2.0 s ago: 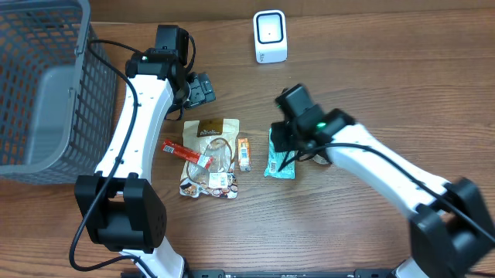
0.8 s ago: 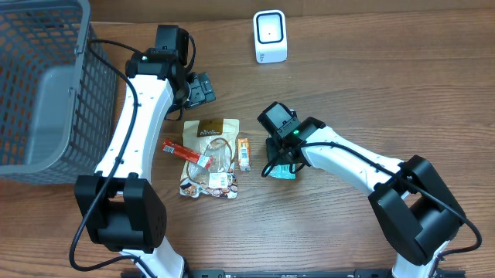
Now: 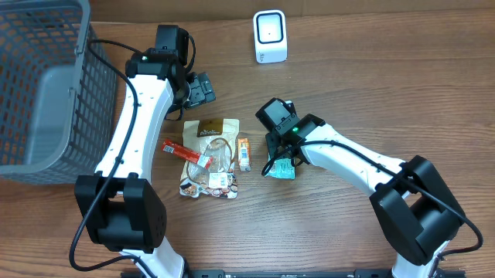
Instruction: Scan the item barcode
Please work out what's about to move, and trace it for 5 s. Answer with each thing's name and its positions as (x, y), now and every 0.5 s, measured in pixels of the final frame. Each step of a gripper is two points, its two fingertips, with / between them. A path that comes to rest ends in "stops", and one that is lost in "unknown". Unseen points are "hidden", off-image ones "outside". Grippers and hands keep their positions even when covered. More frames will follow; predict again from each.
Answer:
robot's right gripper: (275, 147)/(291, 143) (268, 149)/(286, 144) (274, 144)/(294, 139) (275, 145)/(298, 144) (267, 151)/(290, 152) (263, 156)/(287, 154) (266, 147)/(289, 144) (261, 150)/(284, 146) (260, 152)/(283, 146) (262, 154)/(285, 146) (263, 158)/(281, 146)

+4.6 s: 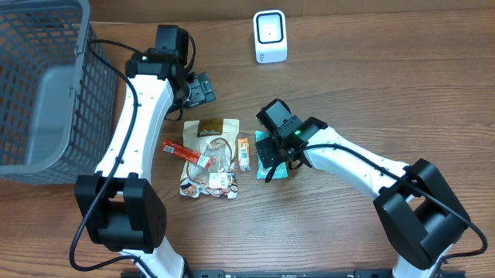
robot's right gripper: (262, 156)/(284, 147) (262, 160)/(280, 146) (259, 163)/(276, 147) (261, 168)/(279, 152) (261, 167)/(278, 153) (261, 168)/(275, 156) (260, 168)/(276, 157) (262, 145)/(294, 129) (275, 128)/(309, 115) (275, 128)/(309, 115) (292, 120)/(329, 115)

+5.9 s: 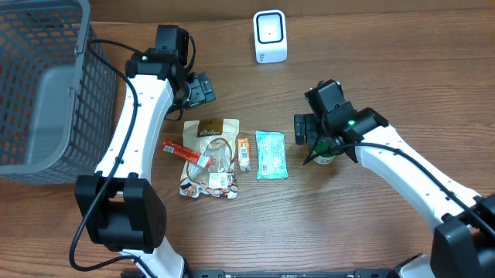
robot's right gripper: (301, 129)/(338, 126) (304, 135)/(341, 131) (306, 137)/(343, 133) (307, 139)/(344, 136) (307, 141)/(344, 137) (308, 145)/(343, 141) (309, 144)/(342, 141) (307, 142)/(341, 139) (309, 148)/(340, 145) (305, 151)/(333, 148) (301, 154)/(327, 152)

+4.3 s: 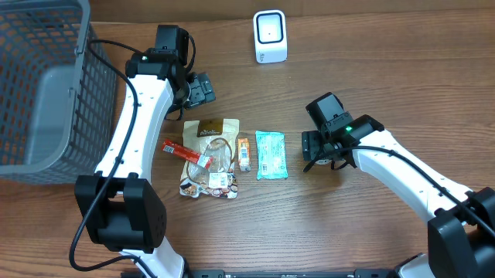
small jar with green lid: (326, 148) (325, 148) (325, 148) (323, 150) (323, 153) (325, 157) stops
robot's right gripper: (308, 149)/(337, 146) (301, 153)/(328, 151) (302, 155)/(329, 154) (303, 150)/(333, 148) (306, 150)/(330, 148) (315, 161)/(343, 158) (314, 160)/(346, 156) (316, 140)/(355, 137) (314, 154)/(350, 150) (314, 159)/(350, 156) (311, 163)/(345, 160)

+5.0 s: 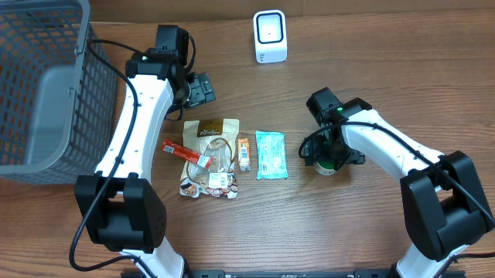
small jar with green lid: (328, 159) (328, 159) (328, 159) (328, 160) (327, 157) (327, 157) (327, 157) (327, 157) (328, 157) (325, 147) (321, 117)
robot's right gripper: (311, 163)/(345, 160) (312, 163)/(343, 161) (315, 167)/(345, 165) (316, 163)/(339, 162) (313, 162)/(344, 156) (308, 157)/(343, 151) (312, 159)/(342, 154) (312, 159)/(341, 154) (315, 162)/(338, 159) (313, 155)/(335, 152) (301, 115)/(326, 112)

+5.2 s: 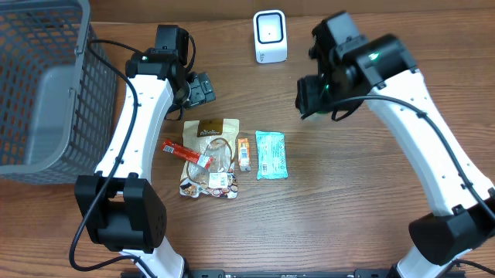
small jar with green lid: (319, 103) (297, 62) (275, 21) (261, 5) (271, 2) (270, 10) (273, 12) (275, 14) (303, 39) (349, 78) (394, 118)
robot's right gripper: (303, 104)/(329, 101) (279, 72)/(302, 70) (263, 18)/(286, 17) (252, 8)/(273, 7) (263, 0)/(284, 0) (262, 14)/(282, 13) (265, 9)/(286, 9) (265, 13)/(286, 14) outside (383, 79)/(410, 86) (380, 118)/(404, 126)

